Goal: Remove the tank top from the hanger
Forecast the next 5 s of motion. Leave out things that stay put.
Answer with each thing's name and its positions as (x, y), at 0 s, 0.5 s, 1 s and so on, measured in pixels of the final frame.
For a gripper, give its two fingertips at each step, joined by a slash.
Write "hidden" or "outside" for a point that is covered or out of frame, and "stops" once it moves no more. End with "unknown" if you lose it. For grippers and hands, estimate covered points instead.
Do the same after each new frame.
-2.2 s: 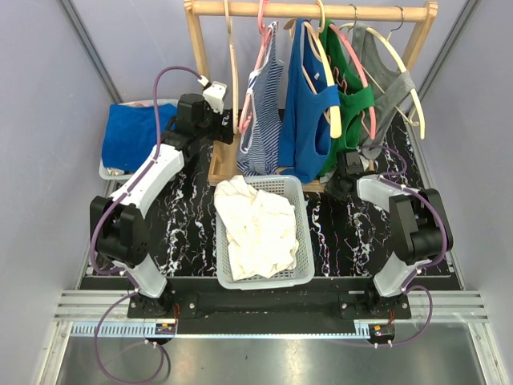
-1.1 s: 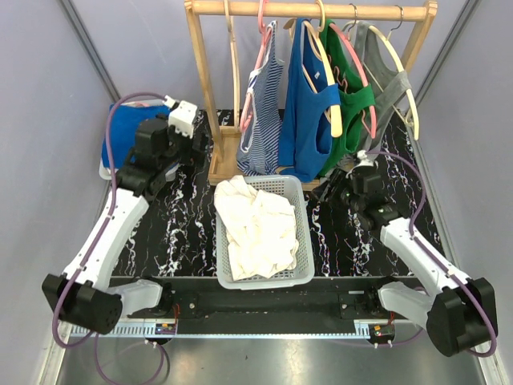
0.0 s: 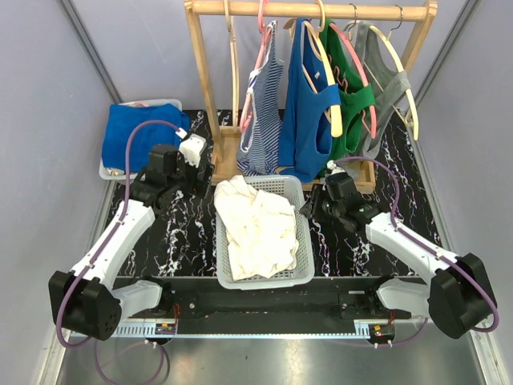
robot's left gripper: (185, 171)/(210, 183) (194, 177)/(217, 190) (205, 173)/(226, 188) (221, 160)/(240, 177) (225, 172)/(242, 189) (222, 180)/(239, 197) (211, 182)/(229, 200) (206, 188)/(223, 207) (205, 193)/(222, 212) (210, 210)/(221, 231) (211, 208)/(221, 233)
robot's right gripper: (302, 212)/(309, 213) (303, 200)/(308, 200) (301, 195)/(316, 195) (293, 251)/(309, 249) (299, 268)/(315, 267) (309, 277)/(326, 276) (309, 282)/(326, 281) (316, 270)/(325, 271) (325, 249)/(330, 250) (321, 227)/(332, 228) (318, 205)/(342, 207)

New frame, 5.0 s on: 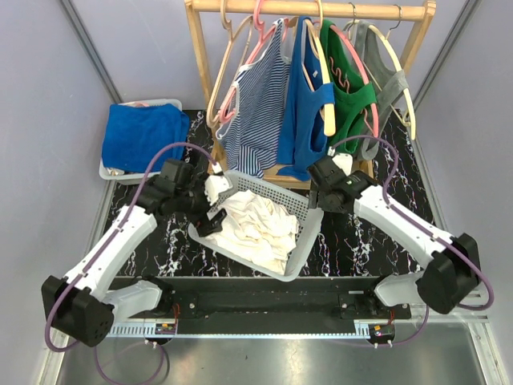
white perforated basket with cream cloth: (258, 225) (257, 225) (259, 227) (261, 228) (267, 229) (273, 230) stops
robot's left gripper: (211, 205)/(222, 229) (186, 186)/(204, 208) (170, 189)/(189, 204) (188, 200)/(202, 220) (197, 212)/(210, 234) (199, 205)/(213, 226) (183, 131)/(206, 157) (241, 64)/(264, 92) (248, 54)/(273, 73) (239, 46)/(267, 67) (235, 61)/(259, 77)
robot's right gripper: (318, 204)/(341, 207) (313, 223)/(330, 227) (307, 236)/(320, 240) (309, 237)/(322, 240) (317, 229)/(330, 232) (313, 220)/(335, 224) (320, 201)/(347, 207) (324, 202)/(347, 207) (322, 203)/(344, 206) stops

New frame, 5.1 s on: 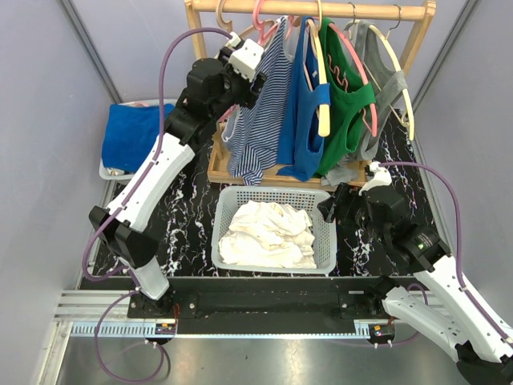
blue and white striped tank top: (260, 110) (260, 109) (261, 111) (265, 114) (267, 115) (269, 115) (270, 112) (271, 107) (267, 102) (260, 98) (254, 117)
pink plastic hanger: (253, 63) (263, 60) (267, 60) (271, 66) (271, 65) (271, 64) (275, 64) (276, 59) (267, 55) (251, 55) (250, 80)
robot's left gripper: (239, 69)/(259, 83) (242, 70)/(253, 77) (238, 47)/(243, 50) (229, 43)/(246, 55) (250, 56)/(274, 70) (259, 68)/(280, 82) (262, 78)/(274, 86) (263, 79)/(264, 80) (250, 68)/(252, 69) (236, 68)/(238, 69) (213, 115)/(214, 116)

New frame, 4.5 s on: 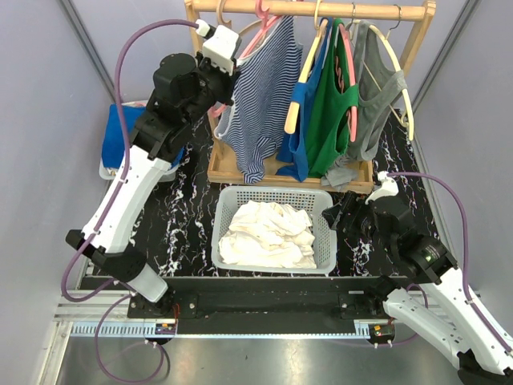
blue and white striped tank top: (261, 98) (254, 117) (250, 105) (257, 131) (261, 153) (266, 176) (268, 210) (265, 213) (265, 214) (267, 212) (268, 211)
pink plastic hanger: (251, 55) (250, 80) (227, 51) (210, 53) (239, 89) (267, 125) (277, 177) (279, 178) stops
robot's left gripper: (236, 68)/(238, 69) (213, 115)/(214, 116) (172, 97)/(174, 99) (165, 111)/(167, 114) (197, 122)/(198, 124) (210, 145)/(211, 147) (222, 192)/(222, 194) (225, 195)/(225, 197) (226, 195)/(227, 196) stops
robot's right gripper: (324, 213)/(344, 217) (324, 212)/(344, 216) (324, 215)/(345, 219) (325, 215)/(346, 219) (327, 211)/(348, 215) (329, 208)/(350, 212) (320, 190)/(339, 185) (307, 180)/(325, 174) (301, 176)/(317, 170) (317, 183)/(321, 181) (320, 180)/(320, 180)

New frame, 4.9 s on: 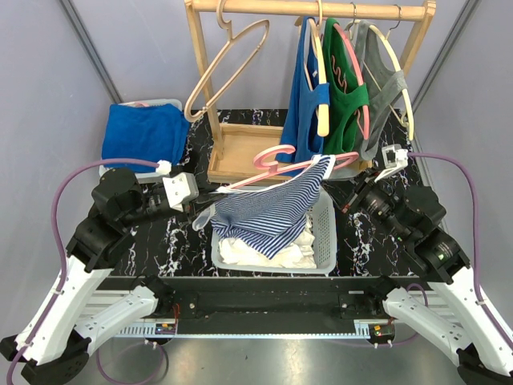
blue and white striped tank top: (268, 211) (269, 211) (260, 215) (260, 219) (260, 221) (262, 223) (266, 225) (268, 226) (264, 226) stops
pink plastic hanger: (283, 176) (278, 180) (267, 186) (266, 191) (272, 196) (281, 200) (287, 209) (287, 212) (285, 209) (282, 206) (280, 204)
robot's left gripper: (228, 191)/(228, 193) (223, 193)/(223, 195) (210, 203)/(210, 205) (210, 206)/(211, 208) (218, 207)/(218, 209) (233, 203)/(233, 205) (239, 207)/(239, 209) (238, 182)/(239, 222) (262, 178)/(260, 211) (274, 186)/(272, 208) (277, 202)/(277, 202)
robot's right gripper: (321, 181)/(322, 180) (342, 167)/(342, 167) (377, 168)/(377, 168) (315, 178)/(329, 176) (316, 192)/(333, 175) (303, 200)/(314, 179) (301, 201)/(303, 196) (301, 206)/(301, 206) (300, 203)/(300, 203) (297, 199)/(297, 199) (294, 200)/(294, 200)

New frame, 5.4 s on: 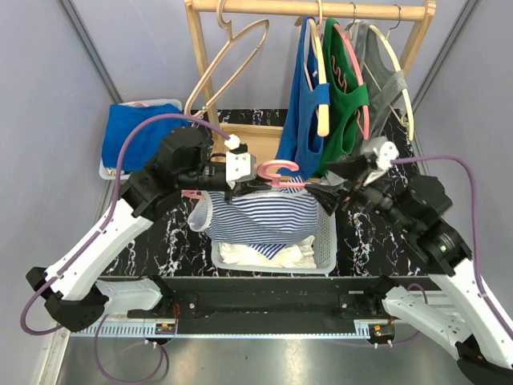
blue and white striped tank top: (260, 217) (257, 213) (261, 215) (265, 216) (267, 215) (265, 212) (264, 208) (262, 205) (262, 212) (262, 218) (261, 224)
pink plastic hanger: (273, 188) (266, 181) (263, 183) (259, 186) (254, 187) (262, 170) (269, 153) (281, 141) (282, 162) (283, 183) (285, 201)
robot's left gripper: (272, 185)/(272, 186) (264, 179)/(264, 179) (265, 181)/(265, 181) (262, 182)/(262, 183) (239, 190)/(239, 190) (230, 191)/(230, 191) (237, 162)/(237, 163) (274, 136)/(274, 136) (290, 166)/(290, 166) (282, 191)/(282, 191) (282, 199)/(282, 199)
robot's right gripper: (307, 184)/(325, 164) (315, 201)/(331, 187) (298, 197)/(310, 186) (304, 187)/(304, 187) (327, 186)/(327, 186) (322, 185)/(322, 185) (321, 184)/(321, 184) (315, 195)/(334, 189) (330, 191)/(349, 172) (307, 197)/(321, 175) (302, 199)/(308, 186)

